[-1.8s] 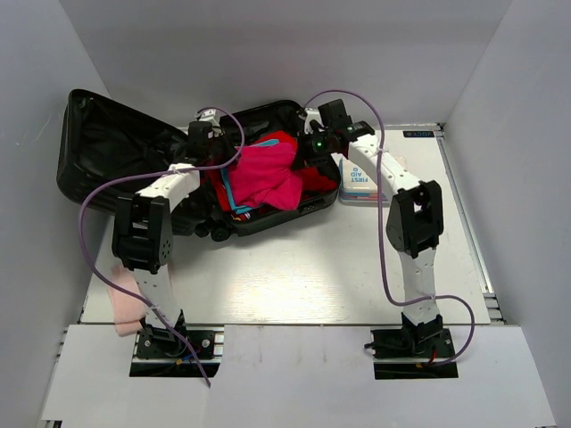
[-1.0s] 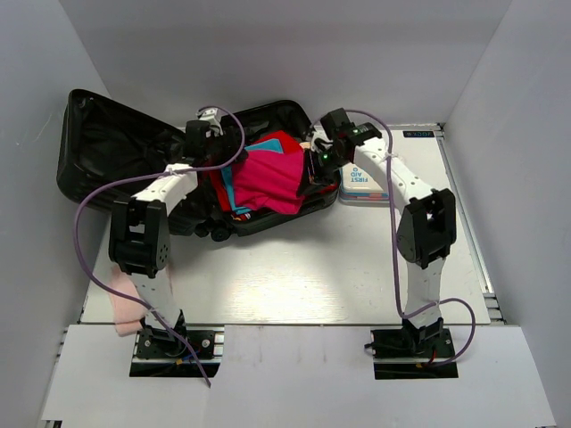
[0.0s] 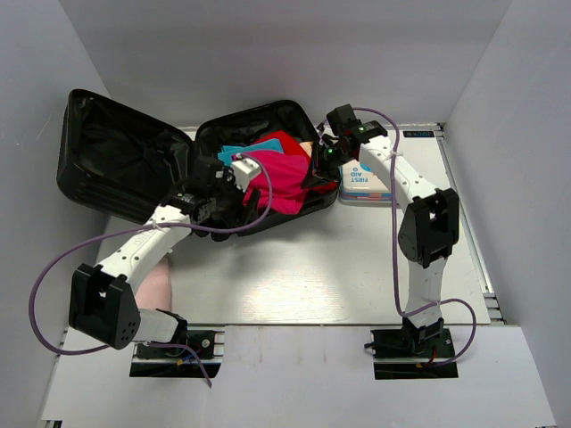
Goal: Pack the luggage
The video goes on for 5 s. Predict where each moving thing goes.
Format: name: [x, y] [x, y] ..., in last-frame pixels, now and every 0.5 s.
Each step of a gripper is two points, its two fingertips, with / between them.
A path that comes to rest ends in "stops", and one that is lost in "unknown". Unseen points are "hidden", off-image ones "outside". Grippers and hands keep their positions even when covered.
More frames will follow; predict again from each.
robot's left gripper: [239, 201]/[257, 215] [242, 198]/[255, 209] [244, 191]/[256, 202] [242, 190]/[252, 199] [249, 194]/[249, 194] [242, 206]/[242, 206] [225, 193]/[249, 206] [226, 168]/[251, 171] [248, 172]/[249, 172] [240, 156]/[240, 156] [227, 172]/[234, 171]
robot's right gripper: [303, 187]/[303, 187] [301, 184]/[301, 184] [301, 185]/[301, 185] [300, 185]/[300, 185] [298, 183]/[298, 183] [303, 209]/[303, 209] [297, 196]/[318, 199] [296, 181]/[315, 187] [293, 179]/[295, 179] [284, 155]/[284, 155] [276, 157]/[287, 160]

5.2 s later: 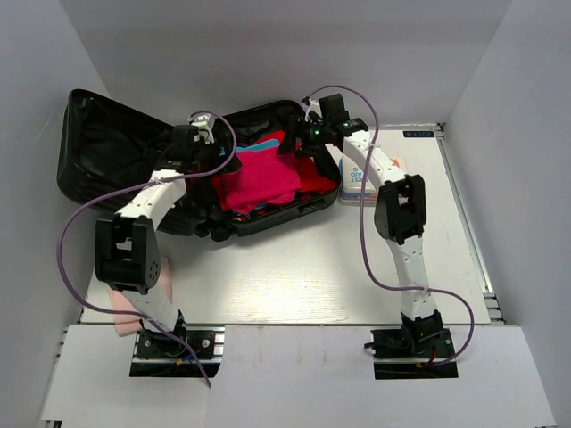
light pink towel: [141, 296] [141, 296] [141, 296] [141, 296] [141, 296] [144, 295] [170, 286] [264, 269] [280, 267] [281, 267] [284, 263]
robot's left gripper: [217, 167]/[241, 164] [226, 155]/[246, 156] [227, 185]/[248, 186] [190, 218]/[222, 218] [140, 293]/[170, 284] [146, 311]/[170, 302] [187, 300]/[187, 300] [276, 274]/[294, 282] [258, 268]/[289, 278] [225, 270]/[254, 268] [253, 264]/[277, 262]
robot's right gripper: [277, 152]/[294, 155] [283, 150]/[287, 150] [273, 172]/[279, 172] [302, 189]/[324, 187] [323, 225]/[347, 223] [324, 225]/[348, 222] [328, 222]/[353, 218] [334, 223]/[360, 219] [337, 235]/[363, 235] [300, 265]/[323, 264] [298, 267]/[312, 268]

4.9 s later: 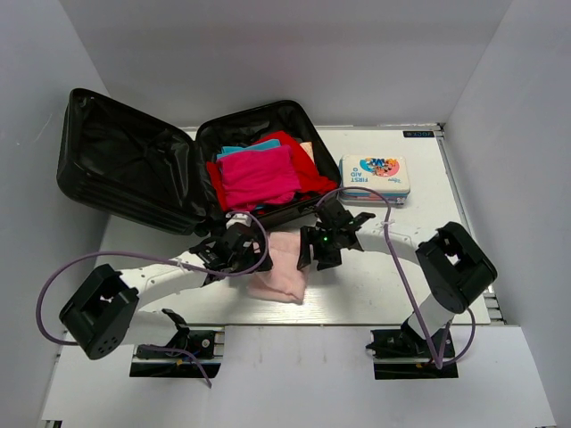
light pink towel: [281, 267] [296, 248] [313, 190] [312, 167] [307, 167] stops
robot's left gripper: [245, 265]/[271, 263] [277, 267]/[280, 268] [316, 198]/[319, 199] [301, 171]/[304, 171] [295, 175]/[301, 175] [292, 158]/[309, 159] [300, 143]/[310, 144] [282, 157]/[290, 157] [274, 144]/[283, 145] [272, 137]/[278, 137] [258, 135]/[281, 134]
robot's right gripper: [298, 267]/[316, 268] [307, 264]/[307, 264] [323, 181]/[323, 181] [325, 156]/[325, 156] [314, 161]/[317, 160] [316, 138]/[334, 133] [322, 165]/[326, 164] [326, 177]/[329, 177] [311, 166]/[318, 164] [292, 196]/[296, 195] [284, 176]/[304, 170]

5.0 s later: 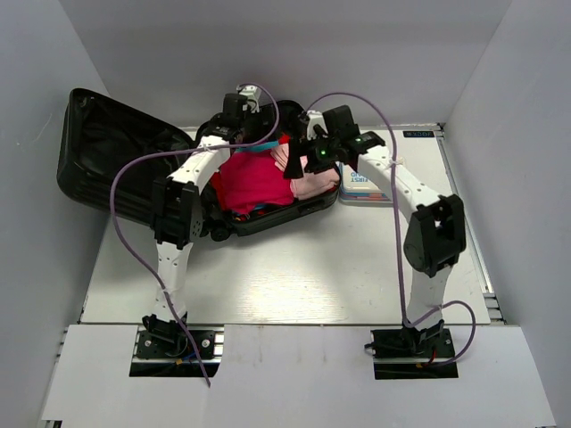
first aid tin: [375, 180] [375, 180] [376, 184] [378, 264] [378, 287] [376, 288] [354, 284] [330, 283] [330, 284] [334, 280] [331, 272]
robot's left gripper: [258, 135]/[281, 134] [232, 145]/[260, 150] [248, 223]/[272, 232] [255, 239]/[277, 249] [298, 265]/[317, 277] [332, 273]/[351, 283] [315, 273]/[335, 281] [282, 280]/[306, 287] [286, 281]/[308, 285] [297, 274]/[298, 273] [292, 268]/[293, 268]
robot's right gripper: [284, 176]/[304, 170] [355, 150]/[380, 152] [357, 155]/[378, 156] [358, 229]/[374, 233] [403, 230]/[432, 244] [399, 264]/[421, 285] [368, 251]/[388, 264] [337, 247]/[359, 253] [345, 269]/[367, 274] [345, 270]/[365, 274] [346, 263]/[363, 263]

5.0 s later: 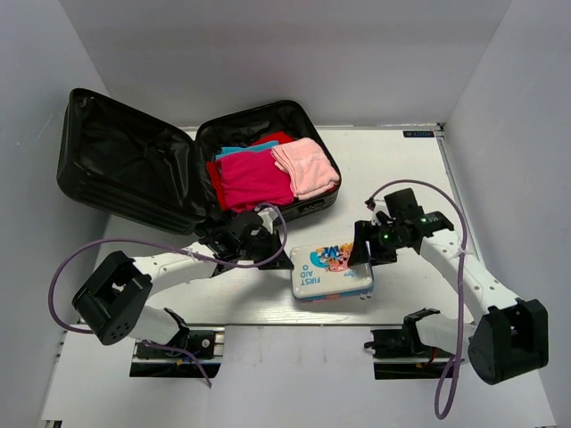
first aid tin: [332, 272] [310, 261] [298, 264] [286, 267] [285, 269] [285, 270] [289, 271] [296, 271] [302, 271] [312, 272] [314, 272]
robot's left gripper: [292, 268]/[293, 268] [265, 277]/[286, 276] [256, 273]/[277, 272] [252, 272]/[273, 271] [250, 274]/[272, 273] [252, 275]/[274, 275] [258, 269]/[277, 269] [268, 273]/[282, 273] [279, 270]/[287, 270] [292, 276]/[296, 277] [285, 273]/[289, 275]
robot's right gripper: [346, 263]/[363, 263] [312, 244]/[319, 240] [292, 253]/[297, 250] [284, 238]/[306, 221] [275, 266]/[297, 246] [268, 267]/[292, 250] [280, 258]/[308, 244] [280, 261]/[309, 250] [284, 264]/[314, 256] [299, 258]/[331, 254] [302, 261]/[330, 258]

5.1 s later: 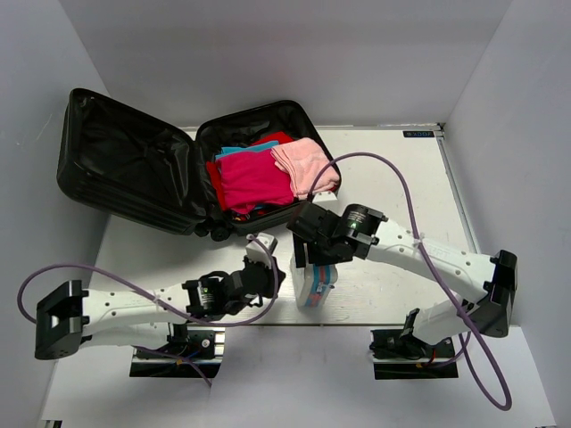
first aid tin: [314, 272] [315, 229] [276, 149] [268, 120] [263, 117] [261, 118] [270, 116] [281, 111] [262, 115] [256, 117] [253, 118]
robot's left gripper: [281, 272]/[285, 273] [244, 261]/[249, 262] [213, 269]/[219, 269] [208, 265]/[215, 264] [221, 262]/[229, 261] [215, 259]/[241, 256] [190, 242]/[220, 230] [171, 220]/[199, 202] [162, 219]/[188, 199] [159, 222]/[183, 200] [160, 221]/[183, 199]
robot's right gripper: [302, 261]/[330, 257] [308, 229]/[338, 221] [265, 136]/[294, 128] [267, 107]/[287, 109] [272, 105]/[285, 113] [266, 123]/[281, 128] [271, 120]/[291, 120] [291, 109]/[306, 107] [273, 114]/[285, 106] [262, 119]/[277, 112] [265, 115]/[284, 103]

